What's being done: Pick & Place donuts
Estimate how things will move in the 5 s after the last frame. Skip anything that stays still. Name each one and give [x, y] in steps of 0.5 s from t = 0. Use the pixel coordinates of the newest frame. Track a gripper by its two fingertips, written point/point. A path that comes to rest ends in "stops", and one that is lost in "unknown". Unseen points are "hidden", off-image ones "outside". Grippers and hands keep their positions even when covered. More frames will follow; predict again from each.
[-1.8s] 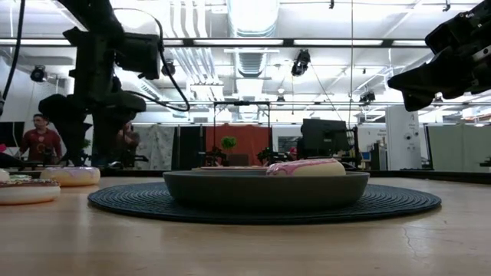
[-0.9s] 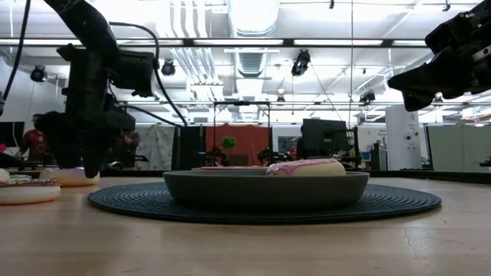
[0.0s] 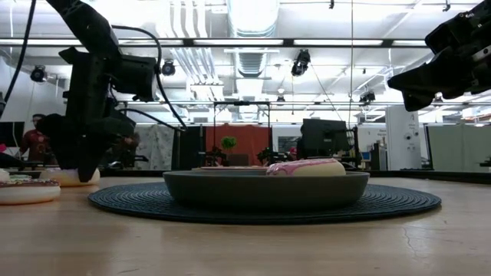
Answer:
purple-glazed donut: [70, 176] [70, 176] [71, 175] [72, 173] [74, 171] [94, 162] [128, 148] [161, 134] [185, 123] [209, 111] [211, 96]
left gripper: [84, 182]/[70, 177] [82, 182]/[71, 177] [82, 181]/[73, 176] [82, 176]/[75, 172] [83, 172]/[77, 168] [103, 161]/[97, 157] [135, 145]/[128, 142] [166, 129]/[160, 126] [189, 115]/[181, 114] [212, 101]/[203, 101] [210, 80]/[202, 84]

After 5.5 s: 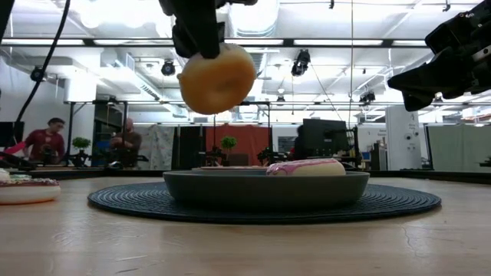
purple-glazed donut: [217, 79] [241, 95] [265, 112] [265, 125] [259, 137] [254, 147] [251, 152] [253, 153] [258, 160] stops
left gripper: [211, 58]/[203, 64] [237, 72]/[224, 78] [263, 86]/[245, 91] [263, 102]/[246, 106] [257, 118]/[242, 121] [253, 132]/[239, 134] [251, 141]/[237, 141] [253, 142]/[238, 142] [249, 149]/[237, 146] [249, 125]/[239, 123] [249, 94]/[242, 93]

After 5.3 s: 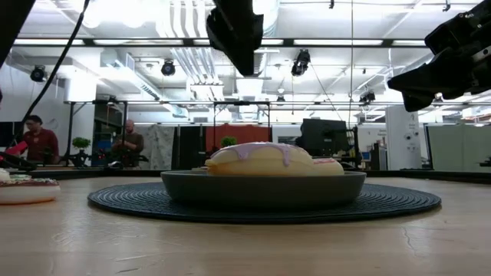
left gripper: [249, 76]/[244, 74] [210, 88]/[210, 84] [160, 104]/[163, 99] [107, 126]/[112, 121] [78, 126]/[88, 123] [48, 129]/[71, 128] [19, 136]/[43, 132] [1, 155]/[22, 149] [0, 172]/[15, 168] [0, 181]/[15, 179] [0, 183]/[18, 180]

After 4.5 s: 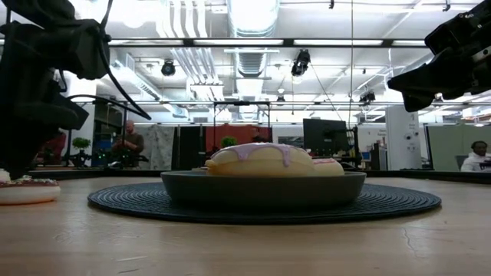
small white donut with green topping: [11, 182] [11, 182] [11, 182] [10, 182] [10, 182] [9, 182] [9, 181] [9, 181] [9, 181] [11, 179] [19, 167]
left gripper: [0, 181]/[15, 179] [0, 183]/[18, 180] [0, 184]/[20, 180] [0, 184]/[16, 180] [0, 185]/[12, 179] [0, 185]/[11, 179] [0, 185]/[11, 178] [0, 185]/[11, 178] [0, 185]/[11, 178] [2, 183]/[13, 176] [11, 172]/[22, 164]

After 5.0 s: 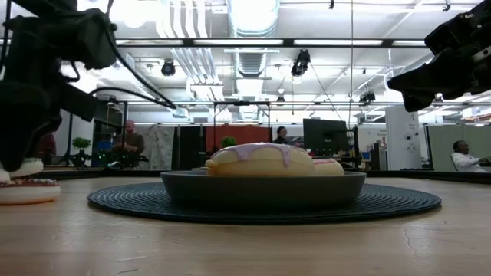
small white donut with green topping: [19, 167] [74, 148] [155, 138] [209, 138] [237, 146] hidden hidden hidden hidden hidden hidden
left gripper: [11, 172]/[22, 164] [70, 151]/[76, 145] [153, 140]/[156, 136] [210, 141]/[207, 136] [242, 150]/[236, 146] [257, 159]/[251, 155] [259, 162]/[253, 157] [261, 165]/[255, 160] stops

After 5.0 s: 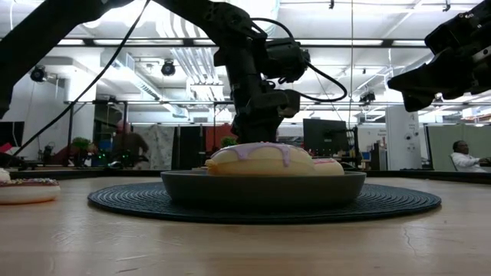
left gripper: [264, 167]/[255, 162] [261, 161]/[252, 156] [257, 131]/[252, 125] [221, 127]/[217, 120] [174, 125]/[172, 117] [83, 128]/[87, 122] [13, 131]/[14, 125] [0, 137]/[0, 130] [0, 143]/[0, 135] [0, 150]/[0, 140] [0, 160]/[0, 150]

